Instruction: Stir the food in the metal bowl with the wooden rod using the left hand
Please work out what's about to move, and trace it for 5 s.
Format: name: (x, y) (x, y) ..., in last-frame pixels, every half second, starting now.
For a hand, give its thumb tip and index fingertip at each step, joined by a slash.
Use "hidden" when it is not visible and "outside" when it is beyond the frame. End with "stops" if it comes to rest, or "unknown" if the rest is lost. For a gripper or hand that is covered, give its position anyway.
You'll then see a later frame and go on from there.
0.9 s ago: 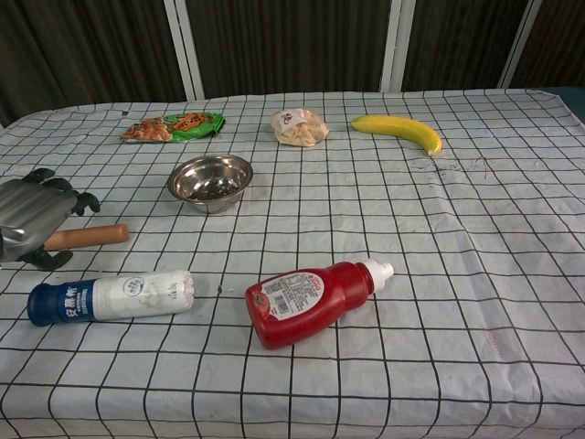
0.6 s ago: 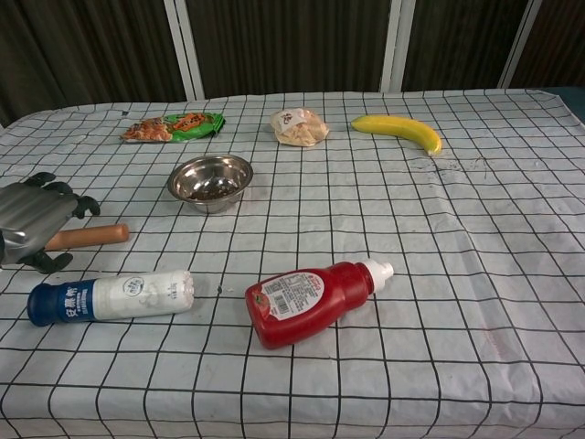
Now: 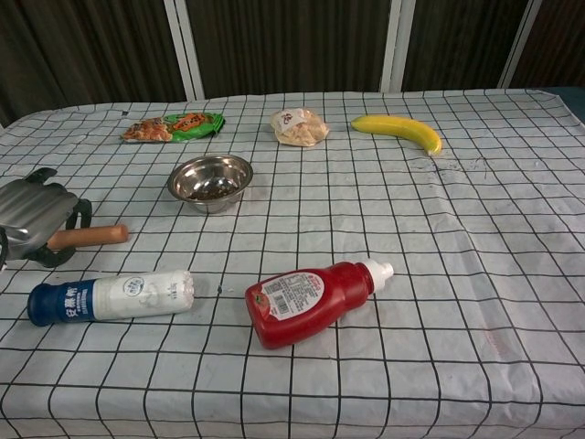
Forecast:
wooden rod: (53, 240) (59, 209) (56, 179) (35, 166) (19, 189) (12, 199) (18, 191) (28, 175) (16, 184) (1, 185) (4, 116)
left robot hand: (74, 248)/(85, 226) (82, 211)/(87, 186) (71, 173)/(64, 155) (31, 150)/(18, 146) (16, 172)/(19, 156) (16, 164)/(30, 151) (27, 138)/(43, 134) (36, 126)/(50, 129) (40, 124)/(37, 138) (27, 110)/(16, 131) (0, 46)/(5, 62)

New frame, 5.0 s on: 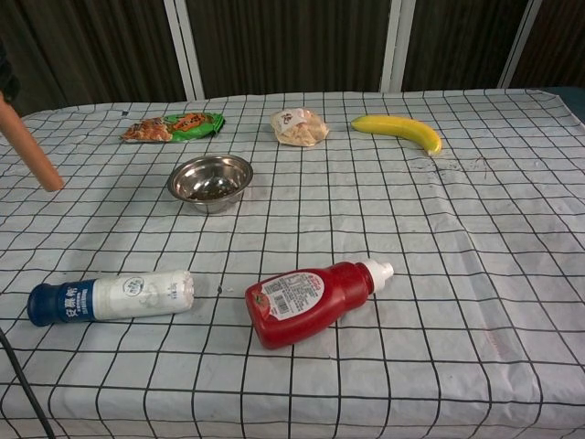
wooden rod: (4, 116) (120, 63) (180, 84) (194, 114) (198, 108) (198, 111) (200, 125) (193, 102) (124, 66) (49, 171) (69, 207)
left robot hand: (0, 46)/(5, 62) (137, 8)/(138, 7) (204, 56)/(203, 45) (219, 85)/(217, 75) (223, 77)/(219, 68) (224, 82)/(221, 73) (226, 97)/(223, 88) (217, 71)/(215, 61) (156, 65)/(152, 44) (95, 175)/(90, 162) (113, 212)/(109, 197)

